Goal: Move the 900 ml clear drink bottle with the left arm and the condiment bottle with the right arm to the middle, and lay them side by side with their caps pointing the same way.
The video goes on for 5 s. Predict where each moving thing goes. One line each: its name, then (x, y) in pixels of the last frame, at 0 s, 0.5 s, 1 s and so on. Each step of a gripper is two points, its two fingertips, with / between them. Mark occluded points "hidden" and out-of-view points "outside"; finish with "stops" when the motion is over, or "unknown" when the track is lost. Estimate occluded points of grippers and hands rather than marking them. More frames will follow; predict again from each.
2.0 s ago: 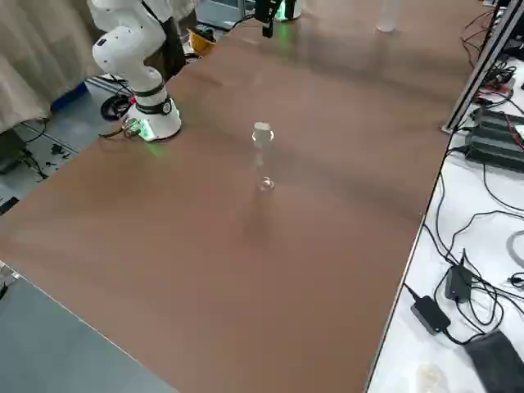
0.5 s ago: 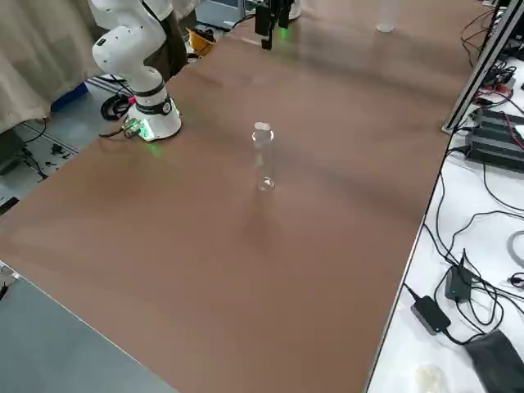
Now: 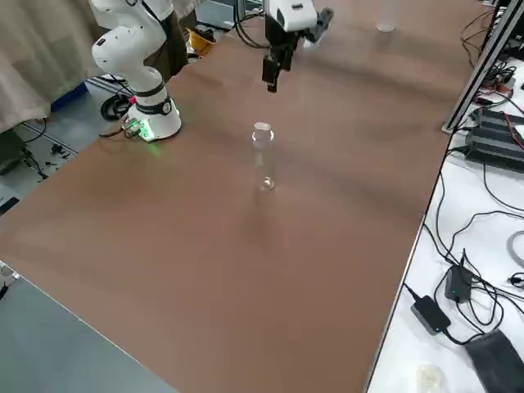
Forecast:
slim clear condiment bottle with white cap: (264, 156) (264, 156) (264, 156) (264, 156) (265, 154) (274, 143) (283, 132) (301, 106) (317, 87) (327, 79) (337, 72)
clear drink bottle with blue cap: (391, 4) (391, 4) (391, 4) (391, 4) (390, 4) (390, 3) (390, 1) (389, 6) (388, 15) (385, 26) (383, 37)
left gripper: (272, 92)/(287, 70) (261, 117)/(274, 98) (257, 130)/(268, 113) (257, 134)/(267, 119) (258, 135)/(267, 121) (269, 122)/(276, 111) (279, 108)/(285, 100) (297, 80)/(304, 72) (313, 61)/(323, 55) (325, 54)/(335, 51) (337, 47)/(347, 48)

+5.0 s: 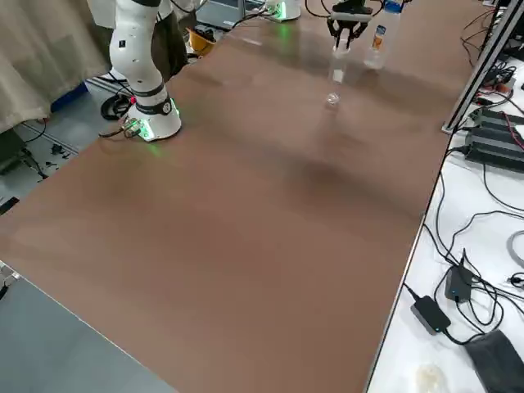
left gripper: (337, 47)/(347, 48) (335, 45)/(349, 47) (333, 44)/(350, 46) (331, 43)/(352, 45) (330, 43)/(352, 44) (327, 33)/(348, 26) (333, 32)/(335, 23) (336, 31)/(330, 23) (329, 28)/(353, 34) (329, 35)/(351, 40) (329, 43)/(349, 46)
right gripper: (383, 7)/(401, 11) (383, 6)/(402, 10) (382, 4)/(403, 8) (382, 2)/(404, 7) outside outside outside outside (380, 12)/(400, 10) (378, 16)/(399, 13) (376, 19)/(397, 16)

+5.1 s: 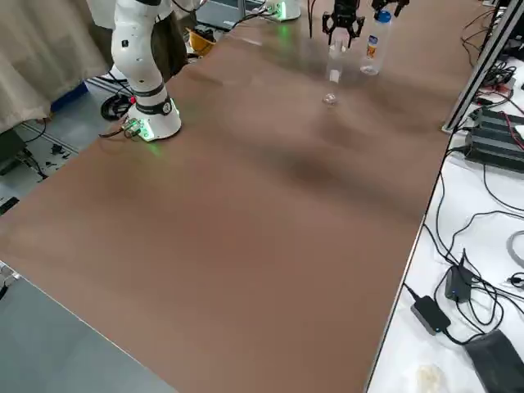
slim clear condiment bottle with white cap: (334, 70) (334, 69) (335, 68) (335, 68) (338, 71) (341, 73) (343, 76) stops
left gripper: (329, 44)/(349, 47) (330, 43)/(346, 46) (331, 42)/(344, 45) (334, 42)/(343, 44) (339, 45)/(345, 43) (345, 48)/(347, 42) (349, 51)/(349, 43) (352, 55)/(351, 46) stops
right gripper: (376, 20)/(396, 16) (377, 20)/(395, 17) (378, 20)/(395, 18) (379, 21)/(393, 17) (383, 22)/(390, 15) (387, 23)/(387, 12) (389, 24)/(384, 12) (391, 25)/(382, 13) (391, 22)/(380, 11) (390, 17)/(380, 6) (390, 12)/(379, 2)

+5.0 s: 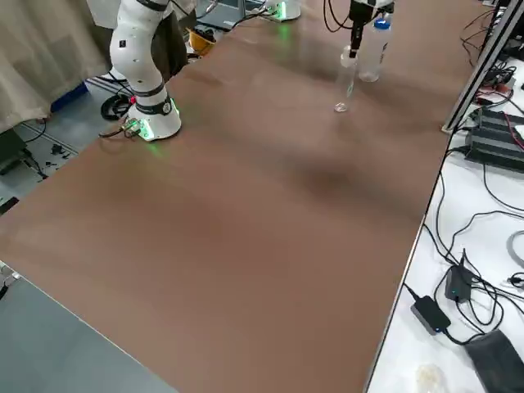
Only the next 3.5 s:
left gripper: (352, 57)/(355, 43) (355, 53)/(358, 38) (358, 49)/(361, 33) (328, 47)/(341, 31) (299, 44)/(319, 28) (284, 39)/(305, 21) (268, 33)/(291, 15) (267, 32)/(289, 14)

